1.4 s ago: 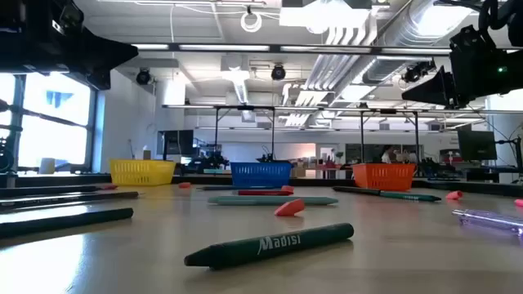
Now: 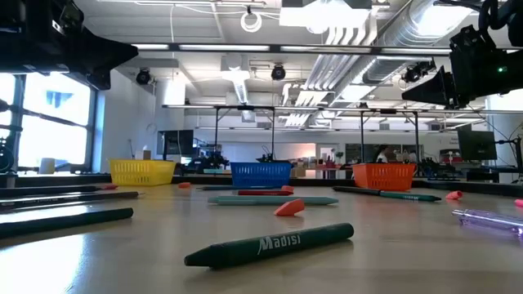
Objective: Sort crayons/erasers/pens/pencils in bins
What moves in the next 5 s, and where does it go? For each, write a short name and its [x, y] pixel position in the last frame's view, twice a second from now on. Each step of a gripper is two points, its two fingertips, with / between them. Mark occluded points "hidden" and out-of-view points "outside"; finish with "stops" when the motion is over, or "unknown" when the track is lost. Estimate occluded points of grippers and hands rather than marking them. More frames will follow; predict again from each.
robot's right gripper: [402, 97]/[402, 97] [402, 97]/[402, 97] [411, 101]/[411, 101] [400, 81]/[400, 81] [405, 50]/[405, 50] [383, 55]/[383, 55] [358, 83]/[358, 83] [357, 130]/[357, 130] [356, 169]/[356, 169] [352, 185]/[361, 185] [354, 195]/[358, 194]

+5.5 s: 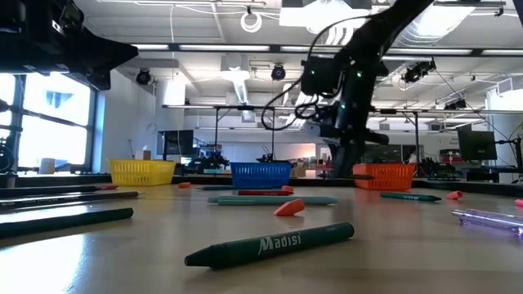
black pen: [346, 176] [358, 135] [368, 155] hidden hidden hidden hidden hidden hidden hidden hidden
robot's right gripper: [337, 175]/[339, 175] [350, 126]/[351, 126] [362, 160]/[363, 159] [370, 178]/[371, 178] [364, 177]/[366, 177] [361, 176]/[367, 174] [318, 144]/[318, 144] [277, 130]/[277, 130] [275, 118]/[275, 118] [275, 117]/[275, 117] [290, 126]/[290, 126]

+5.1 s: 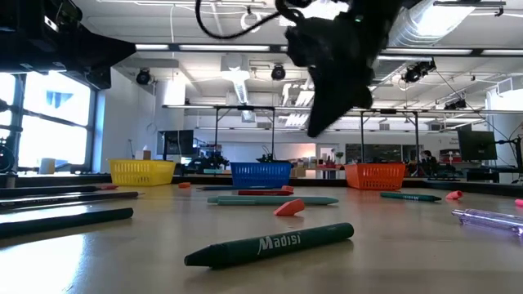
green crayon: [410, 197] [410, 197] [410, 197] [410, 197] [409, 197] [380, 179] [333, 139] [296, 120] [273, 130] [266, 154] [266, 161]
robot's right gripper: [316, 140]/[316, 140] [404, 167]/[404, 167] [402, 183]/[405, 183] [404, 197]/[413, 195] [402, 200]/[403, 200] [377, 181]/[378, 181] [324, 136]/[325, 136] [289, 112]/[289, 112] [268, 130]/[268, 130] [266, 154]/[267, 154] [268, 160]/[268, 160]

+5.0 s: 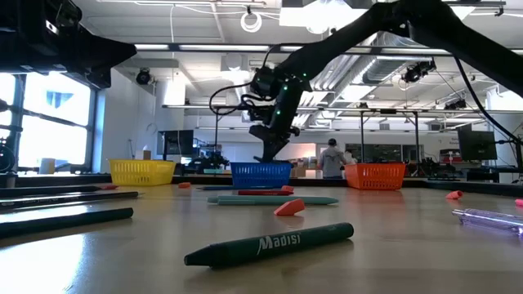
robot's left gripper: [136, 50]/[136, 50] [136, 50]/[136, 50] [136, 50]/[136, 50] [136, 50]/[136, 50] [136, 50]/[136, 50] [136, 50]/[136, 50] [136, 47]/[136, 47] [147, 58]/[147, 58] [174, 99]/[174, 99] [157, 129]/[157, 129] [125, 163]/[128, 162]
robot's right gripper: [268, 160]/[268, 160] [268, 163]/[269, 163] [267, 164]/[267, 164] [268, 169]/[268, 169] [266, 168]/[267, 168] [256, 139]/[257, 139] [243, 129]/[243, 129] [284, 110]/[284, 110] [300, 91]/[300, 91] [300, 92]/[300, 92] [305, 100]/[305, 100]

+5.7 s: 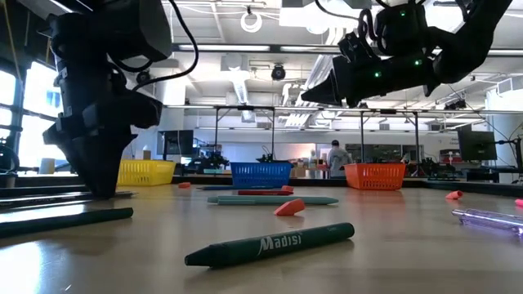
black pencil: [67, 199] [74, 184] [88, 166] [153, 126] [160, 136] hidden hidden hidden hidden hidden hidden
robot's left gripper: [100, 203]/[107, 204] [92, 203]/[92, 204] [124, 161]/[124, 161] [171, 112]/[171, 112] [165, 134]/[165, 134] [160, 147]/[160, 147] [171, 120]/[171, 120] [202, 102]/[202, 102] [200, 92]/[200, 92] [185, 104]/[185, 104] [186, 101]/[186, 101]
robot's right gripper: [301, 98]/[301, 98] [301, 95]/[301, 95] [301, 94]/[301, 94] [302, 100]/[302, 100] [301, 98]/[301, 98] [301, 98]/[301, 98] [301, 99]/[301, 99] [300, 97]/[300, 97] [299, 100]/[299, 100] [341, 130]/[341, 130] [449, 177]/[456, 178]

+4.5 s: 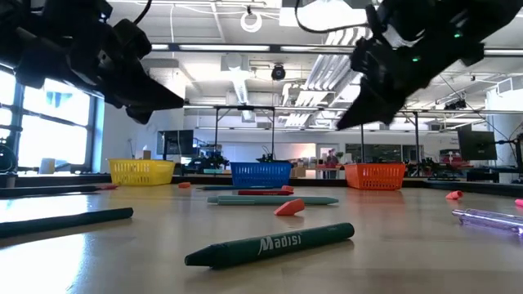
pink cap eraser: [454, 195] [454, 195] [454, 195] [448, 191] [399, 160] [312, 96] [301, 76] [291, 56] [282, 42] [275, 36] [270, 31]
robot's left gripper: [185, 104]/[185, 104] [186, 101]/[186, 101] [185, 98]/[185, 98] [185, 98]/[185, 98] [186, 94]/[186, 94] [203, 70]/[201, 62] [236, 50]/[236, 38] [285, 46]/[287, 35] [289, 39]/[290, 34] [289, 31]/[289, 30] [254, 19]/[254, 18]
robot's right gripper: [341, 130]/[341, 130] [449, 177]/[456, 178] [458, 194]/[468, 195] [460, 194]/[461, 194] [391, 155]/[391, 156] [301, 90]/[301, 90] [289, 62]/[289, 62] [289, 50]/[289, 50] [289, 48]/[289, 48] [290, 46]/[288, 52] [291, 76]/[290, 82]

